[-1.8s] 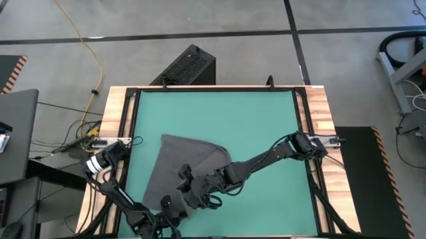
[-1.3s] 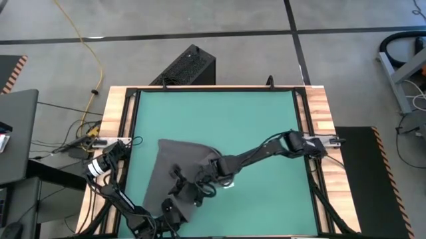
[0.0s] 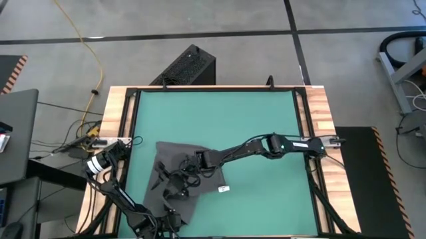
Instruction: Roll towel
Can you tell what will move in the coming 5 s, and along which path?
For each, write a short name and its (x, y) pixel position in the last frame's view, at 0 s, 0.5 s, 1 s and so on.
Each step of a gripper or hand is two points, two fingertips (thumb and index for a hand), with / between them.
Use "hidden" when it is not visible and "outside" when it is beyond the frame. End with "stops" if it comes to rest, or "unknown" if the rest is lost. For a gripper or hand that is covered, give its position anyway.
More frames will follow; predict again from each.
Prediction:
grey towel: (180, 181) (180, 181) (179, 181) (178, 181) (175, 181) (172, 181) stops
robot's left gripper: (187, 220)/(187, 220) (187, 219)/(187, 219) (186, 221)/(186, 221) (181, 218)/(181, 218) (173, 221)/(173, 221) (164, 223)/(164, 223) (171, 218)/(171, 218) (175, 221)/(175, 221) (174, 220)/(174, 220) (170, 217)/(170, 217) (169, 216)/(169, 216)
robot's right gripper: (160, 198)/(153, 190) (160, 194)/(150, 182) (169, 189)/(160, 177) (215, 191)/(207, 179) (223, 189)/(216, 177) (215, 189)/(210, 177) (217, 194)/(210, 183) (218, 197)/(209, 191) (213, 191)/(205, 186) (210, 186)/(202, 181) (207, 186)/(199, 181)

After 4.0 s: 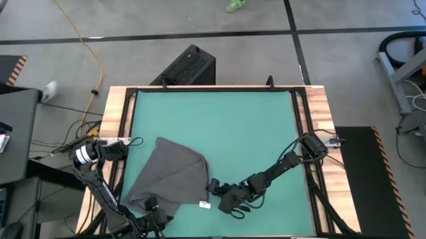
grey towel: (169, 181) (169, 181) (169, 181) (169, 181) (169, 181) (166, 180) (162, 178) (158, 173) (158, 171) stops
human hand on the left: outside outside outside outside outside outside (136, 24)/(131, 27) (125, 27)/(120, 30) (109, 28)/(106, 32) (93, 28)/(90, 32) (91, 16)/(89, 20)
robot's left gripper: (174, 220)/(174, 220) (170, 217)/(170, 217) (169, 216)/(169, 216) (169, 216)/(169, 216) (169, 216)/(169, 216) (170, 218)/(170, 218) (169, 218)/(169, 218) (168, 220)/(168, 220) (169, 220)/(169, 220) (173, 218)/(173, 218) (159, 193)/(159, 193)
robot's right gripper: (213, 191)/(205, 186) (210, 186)/(202, 181) (207, 186)/(199, 181) (207, 188)/(200, 184) (203, 184)/(203, 184) (189, 176)/(189, 175) (173, 151)/(172, 150) (161, 135)/(161, 135) (165, 137)/(162, 128) (167, 129)/(164, 118) (210, 186)/(203, 177)

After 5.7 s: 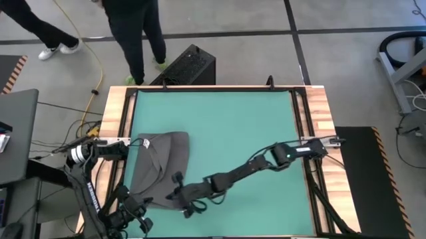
grey towel: (160, 170) (160, 170) (184, 177) (204, 185) stops
human hand on the left: (102, 4)/(101, 8) (89, 9)/(87, 13) (74, 21)/(73, 25) (74, 14)/(75, 20) (75, 11)/(76, 16) (76, 7)/(77, 12) (77, 4)/(77, 8) (155, 5)/(152, 9) (160, 3)/(160, 8) (169, 3)/(169, 9) (177, 9)/(176, 16)
robot's left gripper: (152, 196)/(152, 196) (153, 195)/(153, 195) (162, 193)/(162, 193) (184, 191)/(184, 191) (197, 173)/(197, 178) (199, 183)/(198, 189) (192, 166)/(191, 171) (191, 160)/(191, 165) (192, 160)/(191, 160) (183, 157)/(183, 157) (174, 154)/(174, 154)
robot's right gripper: (167, 197)/(167, 197) (173, 194)/(173, 194) (213, 196)/(213, 196) (235, 205)/(234, 203) (254, 231)/(254, 219) (264, 237)/(265, 228) (266, 228)/(267, 221) (264, 227)/(266, 220) (264, 228)/(266, 221) stops

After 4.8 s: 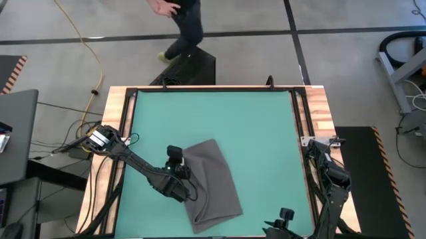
grey towel: (206, 186) (204, 185) (204, 185) (204, 185) (204, 185) (204, 185) (203, 186) (199, 186) stops
human hand on the left: (179, 6)/(176, 13) (174, 15)/(174, 21) (193, 23)/(191, 27) (198, 27)/(195, 31) (193, 28)/(190, 32) (189, 28)/(186, 33) outside outside outside outside outside
robot's left gripper: (181, 154)/(181, 154) (177, 160)/(177, 162) (172, 162)/(171, 167) (193, 183)/(192, 189) (198, 176)/(197, 181) (197, 176)/(197, 176) (185, 177)/(185, 177) (175, 179)/(174, 182) (170, 179)/(168, 189) (187, 218)/(182, 226) (195, 217)/(189, 223)
robot's right gripper: (264, 229)/(266, 222) (266, 230)/(267, 223) (266, 231)/(268, 224) (266, 232)/(268, 224) (266, 232)/(268, 224) (265, 233)/(267, 226) (265, 233)/(267, 226) (265, 234)/(267, 226) (265, 235)/(267, 227) (265, 235)/(267, 227) (265, 238)/(266, 231)

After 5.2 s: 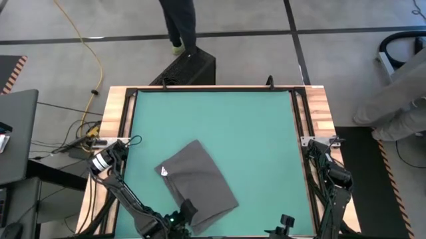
robot's left gripper: (198, 212)/(193, 218) (197, 215)/(192, 220) (196, 221)/(195, 222) (199, 221)/(199, 221) (204, 219)/(204, 219) (208, 222)/(208, 222) (209, 222)/(209, 222) (209, 227)/(209, 227) stops
robot's right gripper: outside/(266, 232) outside/(266, 232) outside/(267, 232) outside/(267, 232) outside/(267, 232) (251, 229)/(252, 222) (236, 213)/(238, 206) (233, 214)/(235, 208) (227, 211)/(228, 205) (230, 213)/(230, 208) (232, 221)/(231, 216)

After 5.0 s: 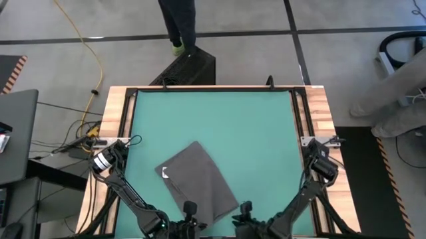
robot's left gripper: (207, 226)/(207, 226) (207, 226)/(207, 226) (207, 225)/(207, 225) (207, 225)/(207, 225) (207, 225)/(207, 225) (204, 226)/(204, 226) (204, 226)/(204, 226) (204, 228)/(204, 228) (203, 228)/(203, 228) (201, 232)/(201, 232) (197, 235)/(197, 235)
robot's right gripper: (232, 221)/(231, 216) (226, 217)/(224, 209) (226, 216)/(224, 208) (226, 214)/(224, 208) (228, 210)/(228, 209) (233, 209)/(233, 209) (235, 209)/(235, 208) (238, 218)/(237, 214) (231, 210)/(231, 208) (231, 210)/(231, 208) (228, 215)/(228, 212)

